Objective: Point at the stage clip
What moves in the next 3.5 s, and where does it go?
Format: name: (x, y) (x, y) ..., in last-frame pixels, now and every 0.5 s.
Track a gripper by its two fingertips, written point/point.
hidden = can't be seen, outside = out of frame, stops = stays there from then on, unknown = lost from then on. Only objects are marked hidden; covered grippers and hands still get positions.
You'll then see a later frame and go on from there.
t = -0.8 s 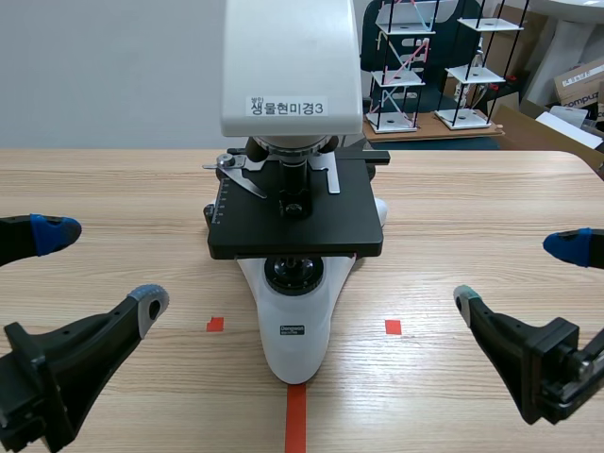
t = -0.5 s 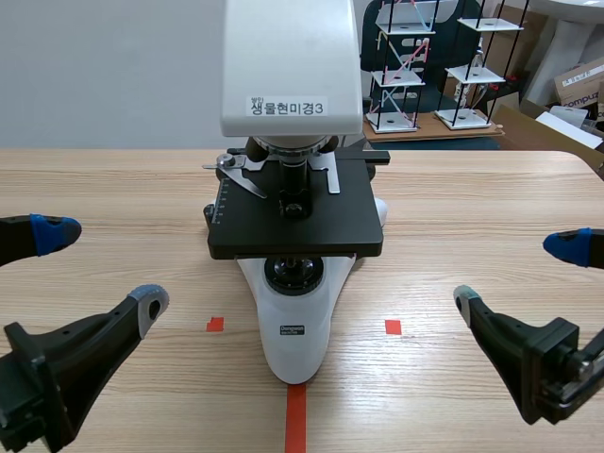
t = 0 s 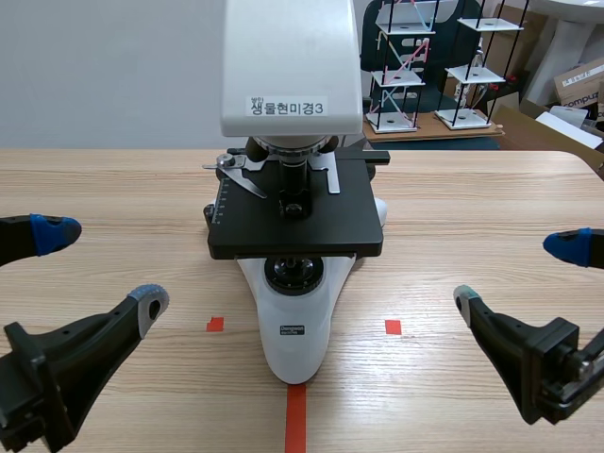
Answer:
robot's left gripper: (75, 239)/(149, 296) (111, 239)/(111, 239) (129, 198)/(129, 198) (177, 171)/(177, 171) stops

